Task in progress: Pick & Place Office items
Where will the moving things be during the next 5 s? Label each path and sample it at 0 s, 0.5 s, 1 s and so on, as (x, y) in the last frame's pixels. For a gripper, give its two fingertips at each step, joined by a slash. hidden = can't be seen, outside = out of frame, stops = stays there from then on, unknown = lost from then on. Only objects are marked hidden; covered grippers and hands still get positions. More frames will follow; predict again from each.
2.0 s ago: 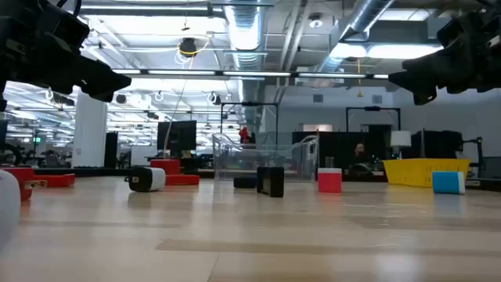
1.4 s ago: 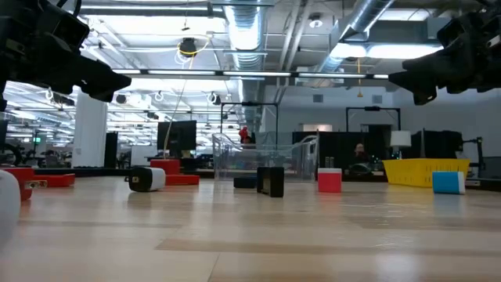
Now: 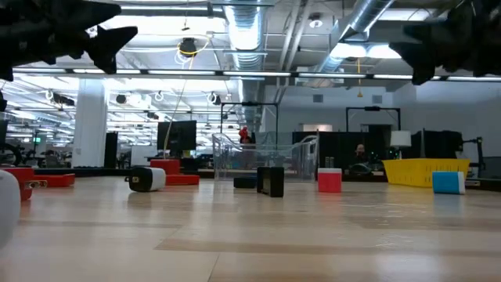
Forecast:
robot's left gripper: (137, 31)/(121, 13) (144, 26)/(128, 5) outside (157, 36)/(157, 24) (157, 30)/(156, 16) (178, 4)/(187, 2) outside outside outside outside outside
robot's right gripper: (403, 27)/(390, 43) outside outside/(427, 6) outside/(401, 18) outside (390, 27)/(389, 39) (414, 81)/(420, 84) (444, 142)/(449, 140) (442, 164)/(445, 159) (435, 166)/(437, 160) (444, 167)/(445, 163)

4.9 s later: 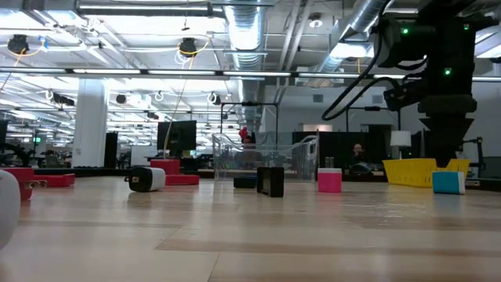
blue and white charger: (449, 183) (449, 183) (449, 183) (441, 179) (433, 175) (371, 122) (292, 65) (284, 89) (281, 117) (278, 137) (277, 147)
robot's left gripper: outside outside outside outside outside outside outside (189, 13)/outside (187, 30)/(195, 15) (176, 35)/(185, 26) (173, 35)/(181, 25)
robot's right gripper: (443, 167)/(444, 163) (466, 191)/(463, 183) (457, 197)/(455, 190) (452, 196)/(452, 191) (446, 193)/(445, 190) (369, 133)/(371, 136) (281, 65)/(286, 72) (274, 93)/(281, 97) (274, 127)/(283, 128) (273, 151)/(282, 151) (270, 150)/(280, 152)

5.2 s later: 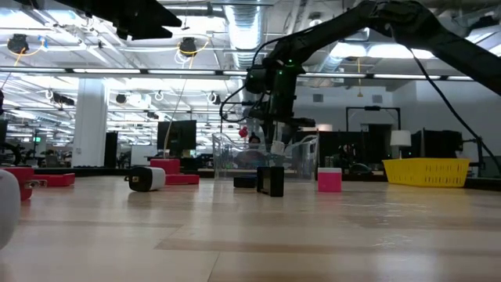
blue and white charger: (277, 148) (277, 153) (277, 157) (272, 163) (262, 170) stops
robot's left gripper: (173, 35)/(181, 25) (173, 35)/(181, 25) (173, 35)/(181, 25) (173, 35)/(181, 24) (173, 35)/(181, 25) (173, 35)/(181, 26) (171, 41)/(179, 33) (171, 51)/(175, 40) (174, 36)/(171, 15) (174, 30)/(169, 9) (176, 27)/(173, 6)
robot's right gripper: (269, 152)/(279, 153) (267, 152)/(277, 154) (269, 152)/(279, 154) (265, 172)/(274, 173) (256, 170)/(271, 173) (250, 164)/(265, 168) (289, 123)/(298, 124) (297, 82)/(303, 83) (301, 36)/(310, 40) (302, 94)/(314, 99) (329, 114)/(342, 121)

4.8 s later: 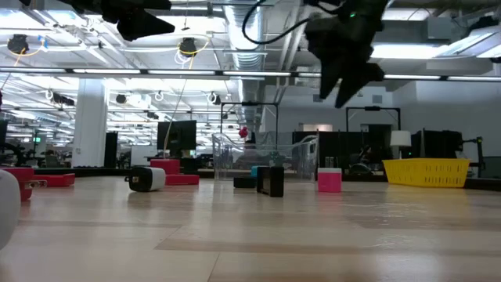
pink and white charger: (330, 180) (330, 180) (330, 180) (328, 180) (327, 180) (327, 180) (330, 180) (330, 178) (324, 172) (315, 145) (292, 83)
robot's right gripper: (325, 99)/(338, 108) (333, 144)/(347, 146) (324, 156)/(338, 160) (322, 165)/(336, 167) (320, 165)/(335, 167) (319, 172)/(333, 174) (327, 181)/(341, 181) (327, 181)/(339, 180) (330, 181)/(338, 181) (309, 143)/(316, 144) (285, 77)/(293, 81)

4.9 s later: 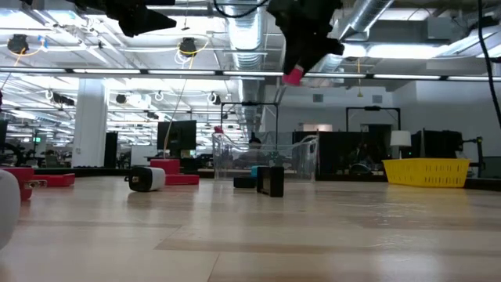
pink and white charger: (294, 74) (285, 117) (280, 138) (275, 151) (272, 152) hidden hidden hidden hidden hidden hidden
robot's left gripper: (176, 24)/(175, 3) (177, 24)/(176, 4) (177, 23)/(176, 4) (177, 24)/(176, 5) (177, 24)/(176, 5) (176, 28)/(175, 11) (168, 32)/(168, 16) (166, 36)/(165, 18) (165, 36)/(166, 19) (162, 44)/(164, 31) (164, 40)/(157, 21)
robot's right gripper: (288, 74)/(296, 79) (280, 117)/(287, 120) (276, 138)/(281, 139) (272, 153)/(277, 153) (268, 152)/(274, 153) (262, 149)/(271, 151) (272, 86)/(280, 92) (282, 21)/(288, 35) (281, 29)/(286, 45) (264, 36)/(267, 57) outside

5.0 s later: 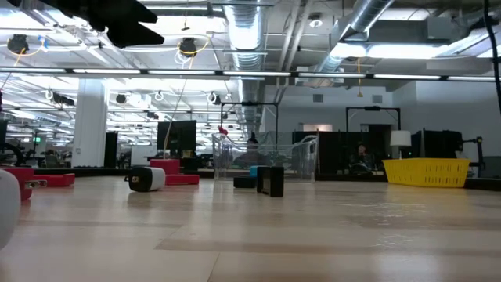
black and white charger: (146, 179) (146, 179) (146, 179) (146, 179) (146, 179) (146, 179) (146, 179) (146, 179) (149, 179) (165, 169) (183, 130)
robot's left gripper: (164, 40)/(157, 21) (146, 99)/(132, 94) (144, 111)/(149, 101) (112, 124)/(129, 114) (109, 147)/(141, 134) (120, 167)/(114, 164) (157, 146)/(132, 149) (160, 150)/(136, 150) (161, 173)/(135, 179) (164, 174)/(148, 178) (174, 163)/(163, 164)

